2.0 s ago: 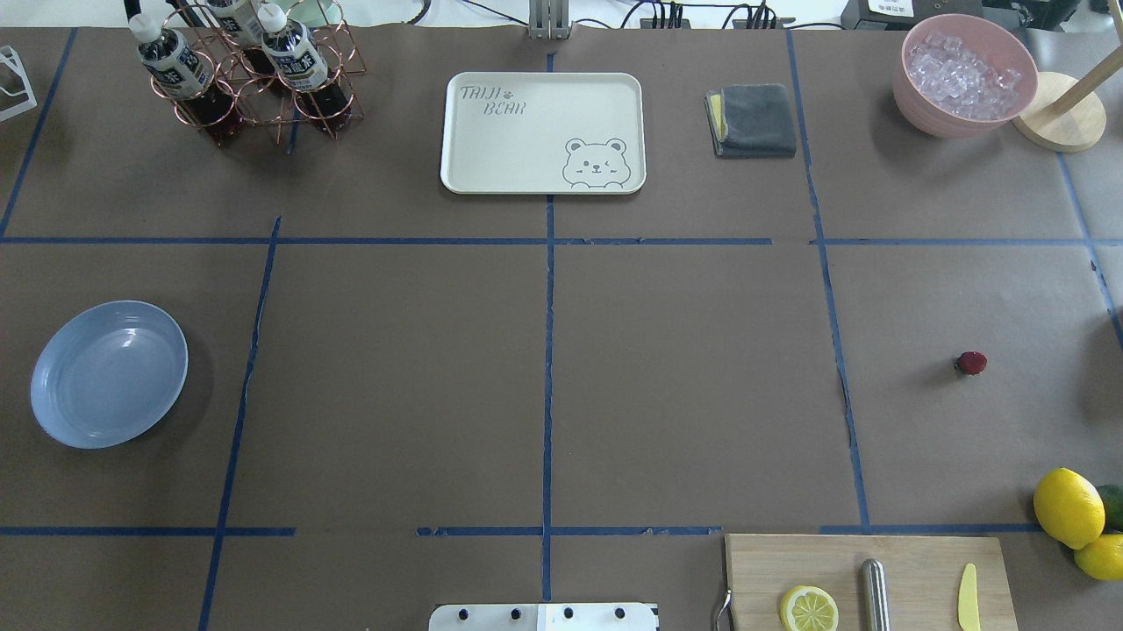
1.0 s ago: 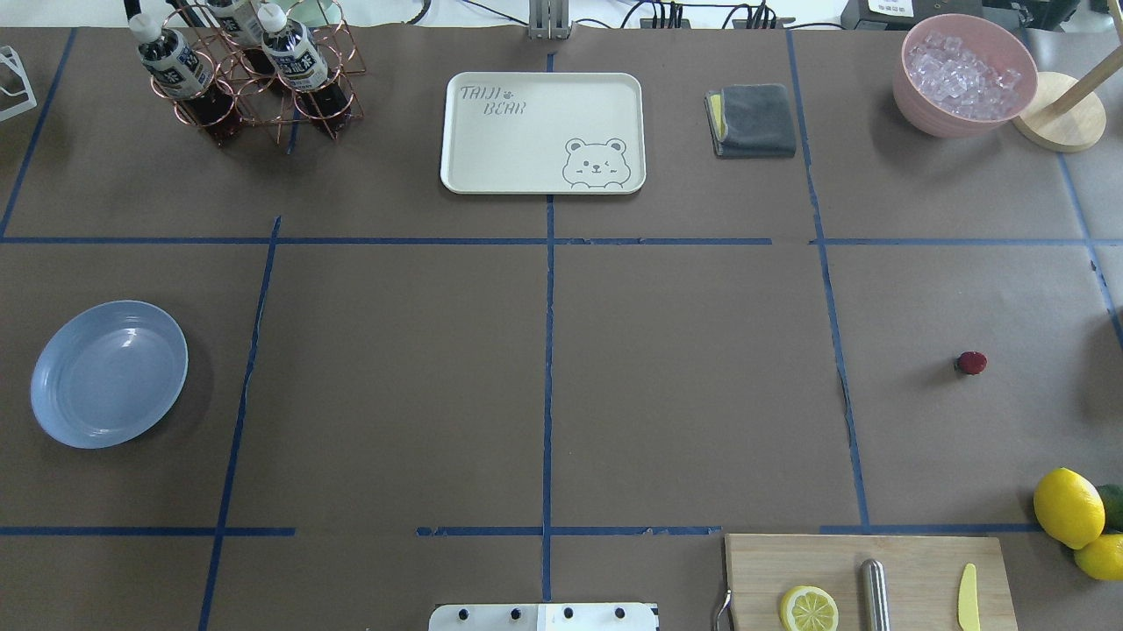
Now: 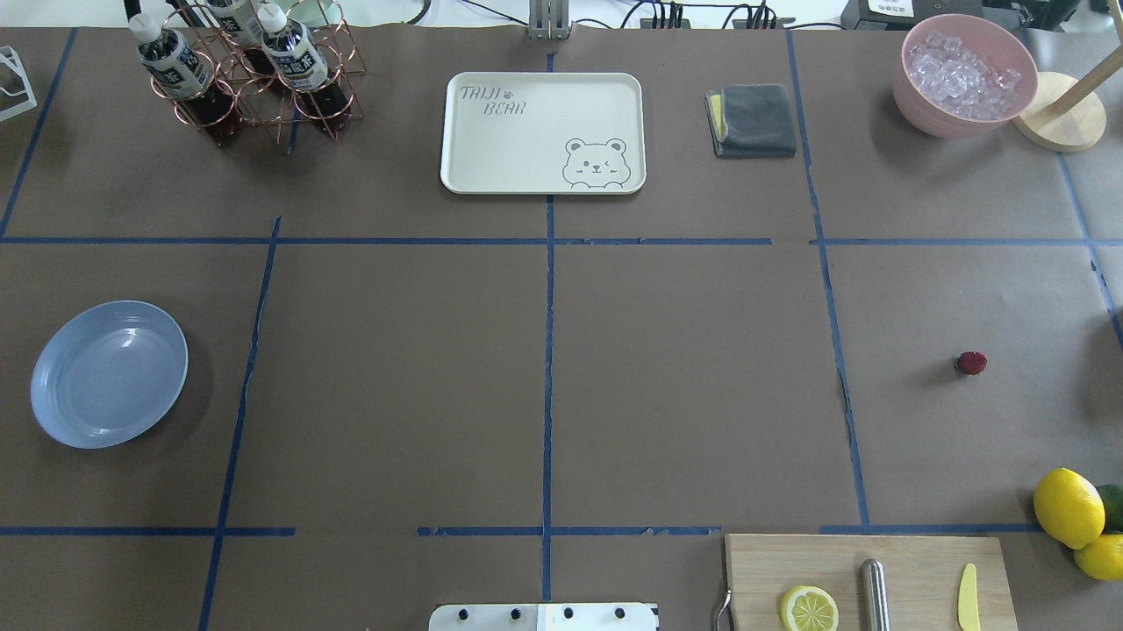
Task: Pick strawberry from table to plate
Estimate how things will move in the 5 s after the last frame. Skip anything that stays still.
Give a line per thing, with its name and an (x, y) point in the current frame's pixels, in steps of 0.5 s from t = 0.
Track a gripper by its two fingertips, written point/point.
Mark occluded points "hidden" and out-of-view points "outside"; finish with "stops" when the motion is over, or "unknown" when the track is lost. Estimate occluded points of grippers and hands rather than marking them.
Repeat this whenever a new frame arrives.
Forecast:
blue plate: (109, 373) (109, 373) (109, 373) (109, 373) (109, 373) (109, 373) (109, 373) (115, 371) (178, 345) (242, 319) (356, 331)
robot's left gripper: outside outside outside/(1, 344) (18, 321)/(55, 350) (35, 330)/(68, 357) (44, 335)/(72, 360) (48, 339)/(74, 361) (52, 342)/(75, 362) (77, 341)/(79, 343) (156, 303)/(159, 304) (341, 327)/(344, 327)

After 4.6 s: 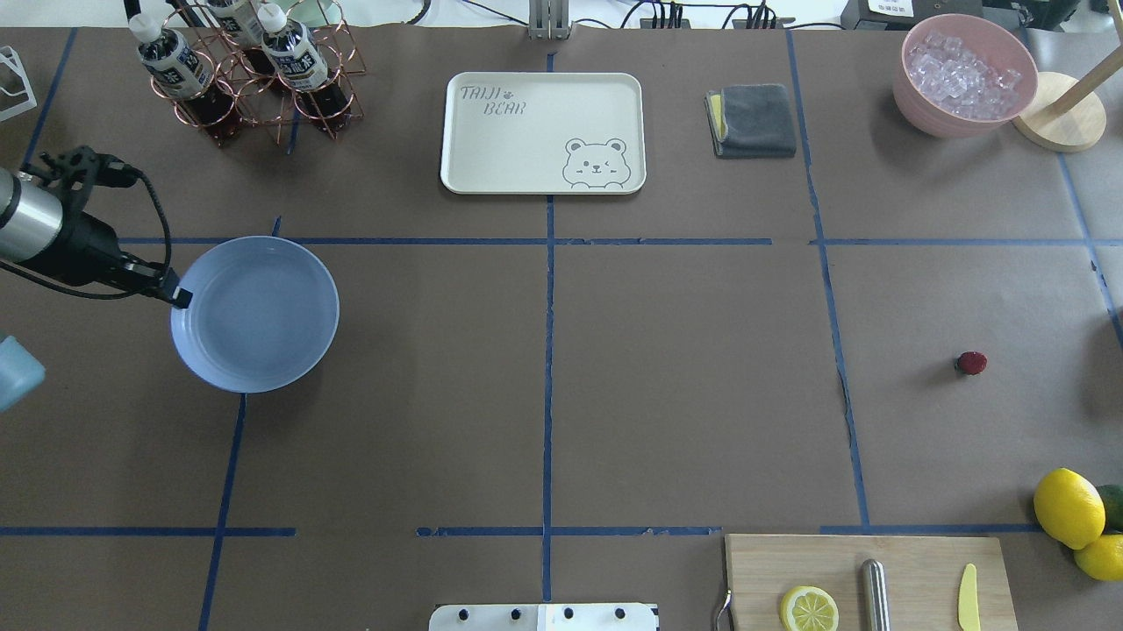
blue plate: (254, 314) (382, 335) (509, 356) (552, 368) (554, 376) stops
robot's left gripper: (189, 302)/(192, 302) (382, 340)/(384, 339) (468, 380)/(471, 379) (481, 385)/(484, 384) (483, 392)/(492, 389) (433, 334)/(474, 319) (333, 283)/(374, 280) (218, 283)/(259, 289) (206, 284)/(248, 291) stops
robot's right gripper: outside outside outside outside outside (1117, 335)/outside (1033, 353)/(1094, 347) (970, 358)/(1031, 356) (940, 359)/(996, 356) (940, 360)/(977, 358) (951, 363)/(971, 362)

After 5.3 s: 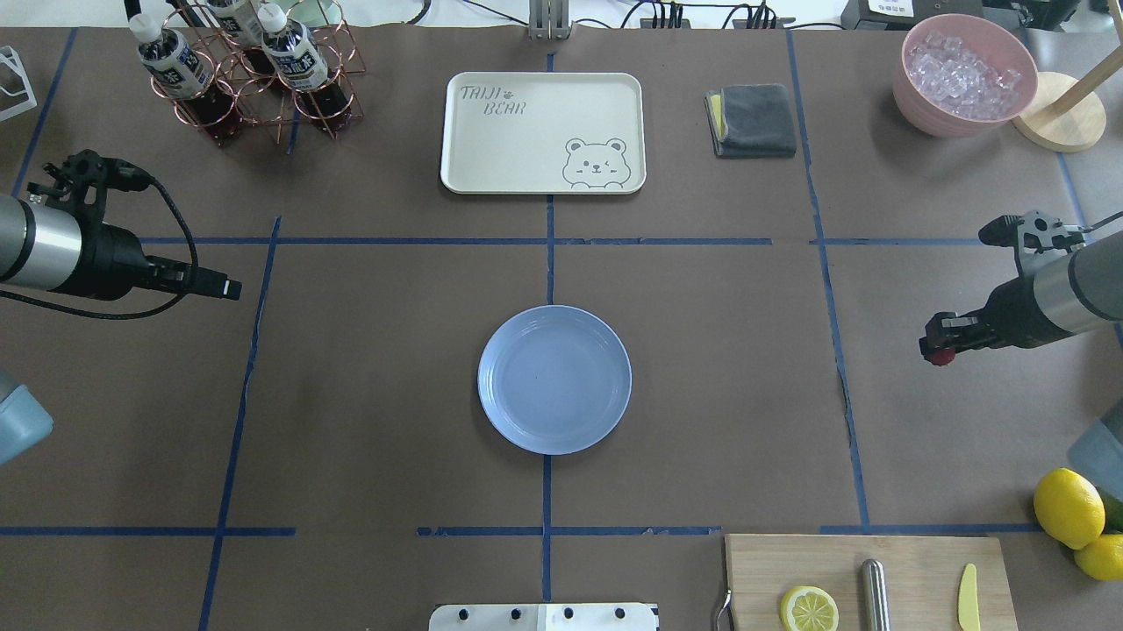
red strawberry: (941, 354) (726, 357) (567, 352) (544, 364) (547, 371) (555, 377) stops
robot's left gripper: (194, 283)/(236, 291) (104, 269)/(146, 286) outside/(39, 282) outside/(2, 282) outside outside outside outside/(3, 281) outside/(20, 267) outside/(17, 268) outside
robot's right gripper: (915, 348)/(936, 348) (719, 346)/(741, 351) (558, 346)/(581, 354) (529, 358)/(551, 366) (533, 367)/(554, 374) (544, 371)/(565, 378) (544, 371)/(568, 379) (524, 361)/(583, 383) (546, 344)/(609, 369) (672, 342)/(739, 359) (824, 332)/(893, 336)

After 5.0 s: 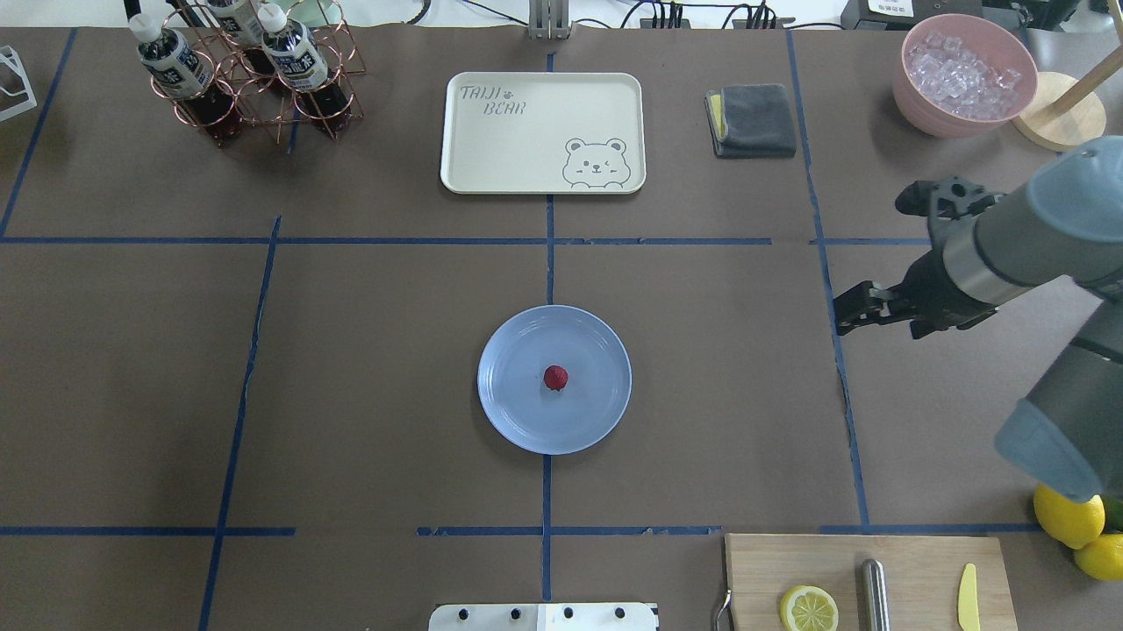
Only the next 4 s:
robot's right gripper: (836, 330)/(905, 333) (1019, 320)/(1087, 313) outside outside outside outside outside stops

